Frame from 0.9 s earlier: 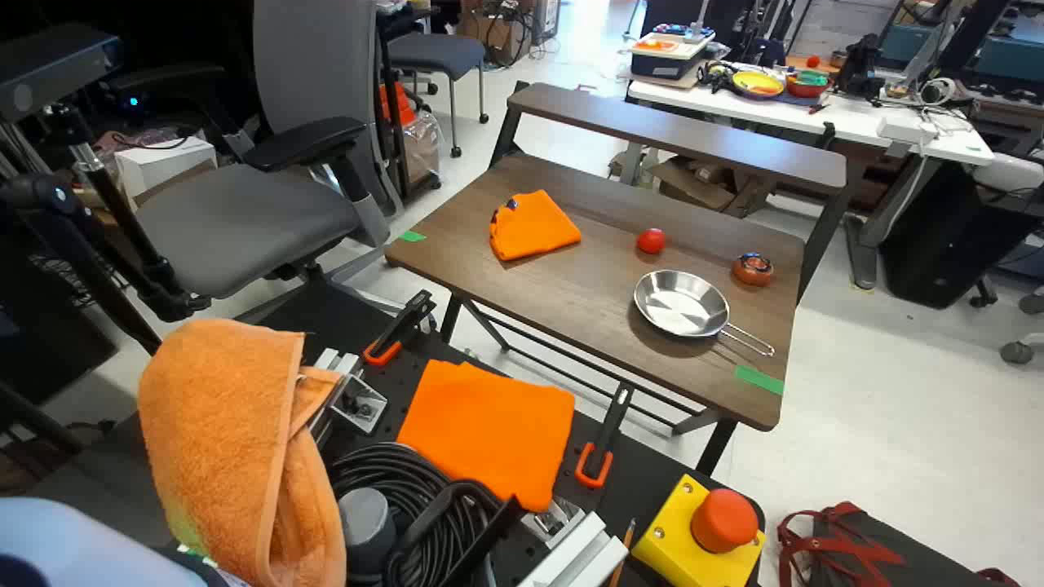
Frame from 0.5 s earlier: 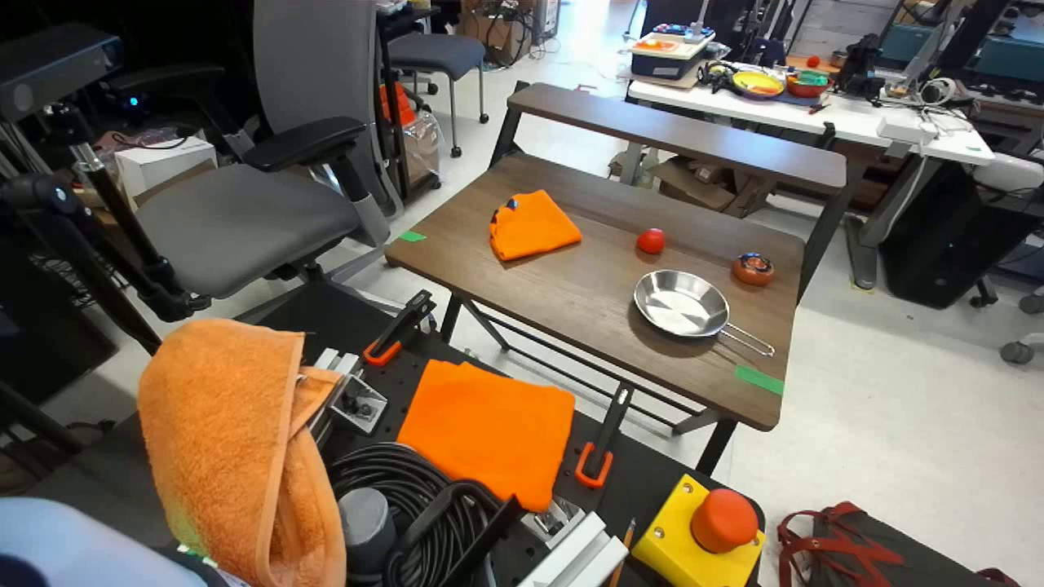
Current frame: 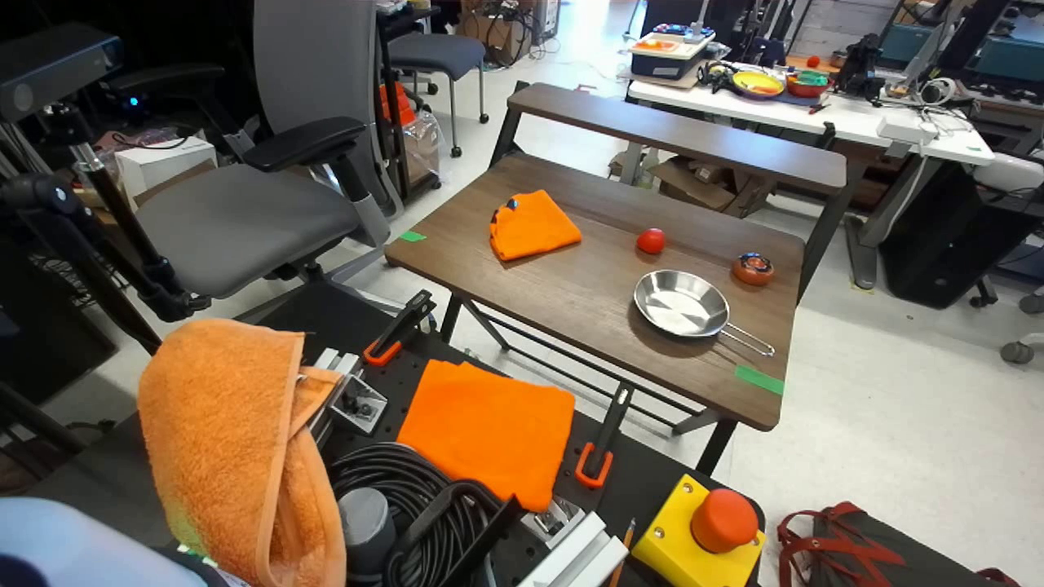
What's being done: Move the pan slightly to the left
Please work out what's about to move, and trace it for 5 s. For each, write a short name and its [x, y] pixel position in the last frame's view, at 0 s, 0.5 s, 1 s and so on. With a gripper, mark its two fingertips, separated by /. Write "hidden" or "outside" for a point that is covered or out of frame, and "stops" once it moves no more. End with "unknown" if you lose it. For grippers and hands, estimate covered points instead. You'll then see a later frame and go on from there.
small steel pan: [685, 305] [685, 305] [685, 305] [685, 305] [685, 305] [685, 305] [685, 305] [685, 305] [685, 305] [678, 277] [623, 277]
robot gripper: outside outside [684, 60]/[814, 99] [674, 115]/[777, 151] [665, 170]/[739, 203] [656, 224]/[704, 253] [661, 249]/[699, 277] [661, 267]/[693, 284] [668, 273]/[678, 280] [658, 239]/[665, 243] [604, 236]/[611, 241]

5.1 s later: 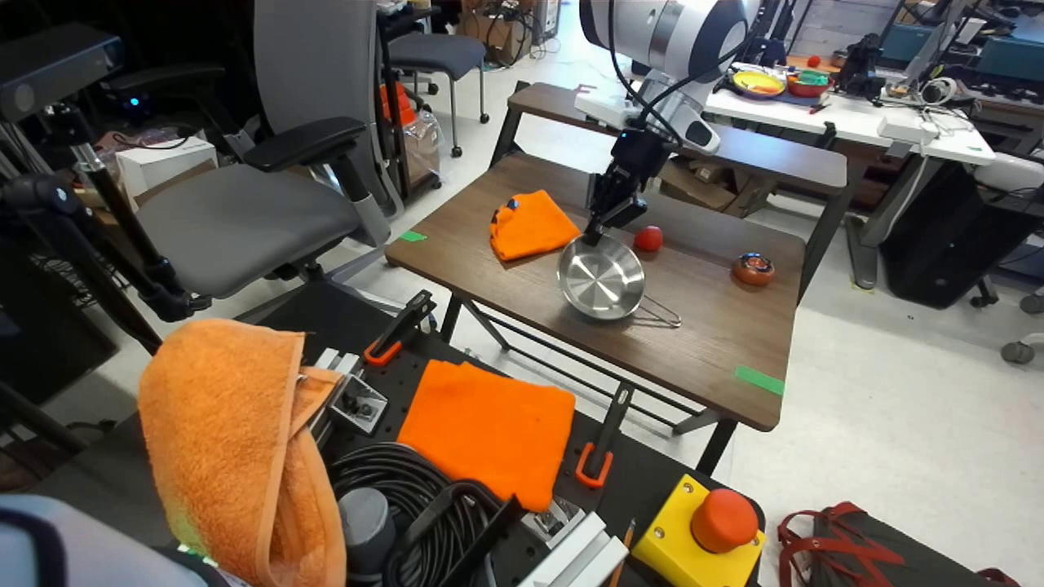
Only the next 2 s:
small steel pan: [605, 279] [594, 280] [590, 288] [590, 299] [590, 304]
robot gripper: [587, 238]/[594, 243] [576, 239]/[583, 244] [573, 238]/[587, 249] [573, 236]/[598, 255] [599, 174]/[638, 203]

